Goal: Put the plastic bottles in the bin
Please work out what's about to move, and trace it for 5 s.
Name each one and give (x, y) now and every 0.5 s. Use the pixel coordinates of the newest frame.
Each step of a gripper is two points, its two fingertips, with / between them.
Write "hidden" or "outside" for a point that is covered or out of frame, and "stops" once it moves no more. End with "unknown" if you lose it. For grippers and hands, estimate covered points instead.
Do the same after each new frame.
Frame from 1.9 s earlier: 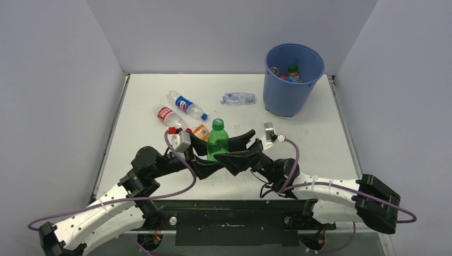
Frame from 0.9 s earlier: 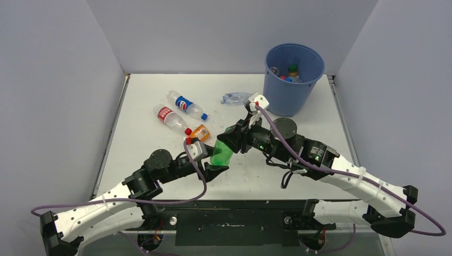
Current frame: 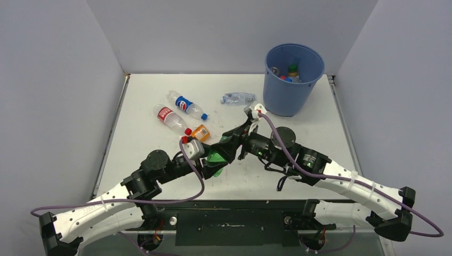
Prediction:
green plastic bottle: (220, 154) (218, 155) (261, 95) hidden hidden (307, 70) (296, 66) (287, 66) stops
robot's left gripper: (222, 150)/(227, 160) (221, 149)/(227, 160) (208, 135)/(223, 156) (195, 128)/(214, 144) (195, 129)/(215, 144) (195, 130)/(216, 145) (196, 130)/(216, 145) (195, 130)/(216, 145) (182, 124)/(205, 132) (188, 130)/(207, 138) (192, 126)/(208, 138)
robot's right gripper: (212, 145)/(222, 134) (218, 142)/(222, 138) (258, 85)/(268, 84) (321, 35)/(330, 40) (316, 47)/(323, 50) (313, 52)/(325, 59) (310, 50)/(322, 56) (295, 50)/(309, 58) (253, 81)/(266, 83) (254, 137)/(267, 137) (256, 144)/(268, 143)

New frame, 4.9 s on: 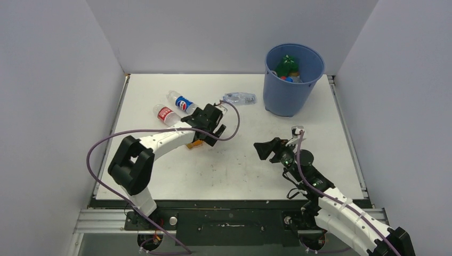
orange juice bottle: (197, 141) (197, 141) (199, 140) (205, 130) (215, 135) (217, 140) (216, 141) (234, 128) (225, 152) (220, 161) (218, 164)
robot's left gripper: (192, 127)/(209, 139) (194, 128)/(209, 139) (199, 130)/(210, 139) (200, 117)/(214, 120) (214, 129)/(216, 127) (215, 133)/(215, 132) (216, 135)/(216, 134) (176, 119)/(194, 137) (208, 139)/(213, 164) (219, 141)/(216, 160) (222, 147)/(219, 160)
robot's right gripper: (255, 144)/(268, 143) (257, 145)/(269, 144) (259, 143)/(271, 141) (251, 146)/(264, 138) (220, 166)/(230, 152) (216, 159)/(230, 143) (214, 158)/(219, 151) (233, 144)/(240, 138) (232, 169)/(237, 163) (228, 176)/(233, 170) (225, 179)/(235, 167)

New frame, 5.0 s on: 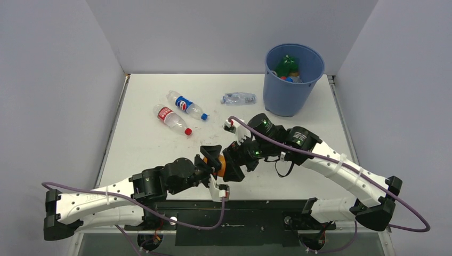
orange juice bottle: (218, 164) (214, 153) (211, 142) (208, 142) (208, 142) (213, 143) (249, 117) (291, 70) (298, 66) (297, 65) (291, 59)
robot's left gripper: (221, 148)/(219, 161) (208, 143)/(216, 158) (218, 146)/(223, 156) (219, 147)/(222, 159) (219, 148)/(222, 160) (217, 144)/(223, 163) (195, 131)/(208, 148) (191, 129)/(207, 142) (192, 131)/(209, 145) stops
robot's right gripper: (224, 179)/(236, 165) (256, 143)/(269, 125) (231, 138)/(246, 124) (209, 137)/(223, 121) (202, 137)/(213, 124) (202, 138)/(208, 130) (253, 102)/(264, 97) (308, 54)/(318, 59) (317, 50)/(324, 56) (307, 55)/(314, 60) (300, 52)/(308, 57)

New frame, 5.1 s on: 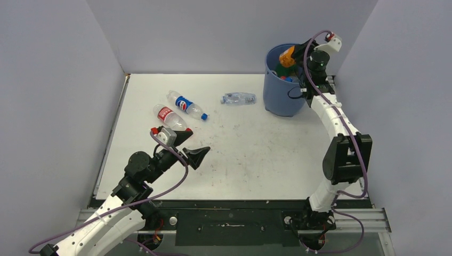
orange juice bottle: (289, 57) (285, 59) (281, 61) (278, 64) stops
clear bottle with red label and red cap: (171, 119) (171, 119) (171, 119) (171, 119) (171, 119) (171, 119) (170, 120) (169, 122) (190, 123) (212, 125) (230, 128)
robot's left gripper: (193, 132)/(210, 146) (193, 132)/(210, 147) (193, 132)/(210, 147) (179, 128)/(201, 133) (175, 143)/(192, 133) (179, 141)/(189, 125) (179, 141)/(189, 127) (183, 137)/(185, 134) (166, 111)/(170, 108) (204, 132)/(208, 136) (213, 147)/(216, 153)
robot's right gripper: (297, 47)/(304, 51) (278, 55)/(291, 61) (282, 48)/(301, 57) (272, 58)/(290, 62) (243, 138)/(260, 136) (242, 153)/(259, 151) (245, 151)/(261, 150) (247, 151)/(263, 150) (256, 138)/(274, 133) (247, 146)/(260, 134) (241, 139)/(252, 126)

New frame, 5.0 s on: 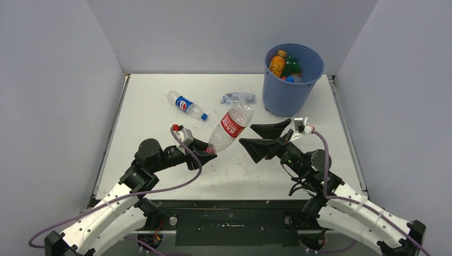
clear bottle with red label and red cap: (230, 128) (235, 130) (239, 132) (244, 133) (249, 135) (251, 136) (255, 138) (251, 136) (237, 134) (229, 157) (230, 176)
robot's left gripper: (214, 147)/(216, 153) (216, 149)/(218, 155) (215, 148)/(218, 155) (204, 136)/(212, 150) (213, 136)/(208, 147) (226, 143)/(222, 151) (225, 144)/(220, 152) (225, 147)/(223, 151) (196, 129)/(197, 135) (206, 166)/(206, 174) (213, 167)/(210, 176)
robot's right gripper: (239, 138)/(250, 125) (222, 127)/(237, 116) (225, 118)/(232, 114) (239, 121)/(244, 114) (253, 122)/(255, 115) (252, 124)/(255, 116) (259, 126)/(260, 117) (260, 127)/(262, 118) (296, 131)/(305, 115) (264, 153)/(275, 126) (242, 180)/(248, 155)

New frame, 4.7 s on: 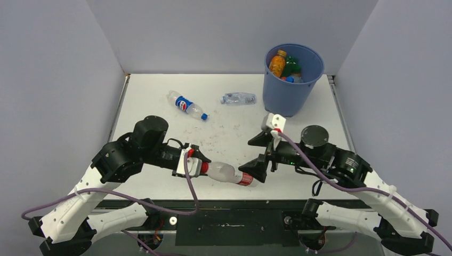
clear bottle with red label and red cap: (228, 173) (232, 177) (239, 175) (243, 168) (245, 160) (244, 156) (239, 153) (235, 150) (231, 150) (245, 129) (297, 70)
robot's left gripper: (210, 164)/(208, 173) (216, 166)/(213, 175) (221, 164)/(218, 173) (223, 163)/(220, 172) (214, 141)/(220, 171) (238, 148)/(234, 174) (244, 160)/(241, 168) (236, 154)/(237, 162) (233, 154)/(234, 162) (227, 143)/(233, 167) (214, 132)/(226, 155)
robot's right gripper: (239, 167)/(248, 143) (242, 182)/(247, 156) (230, 182)/(234, 156) (222, 182)/(225, 166) (230, 164)/(234, 150) (234, 154)/(235, 140) (230, 150)/(232, 134) (247, 131)/(260, 112) (234, 127)/(245, 118) (243, 117)/(251, 112) (330, 35)/(340, 40)

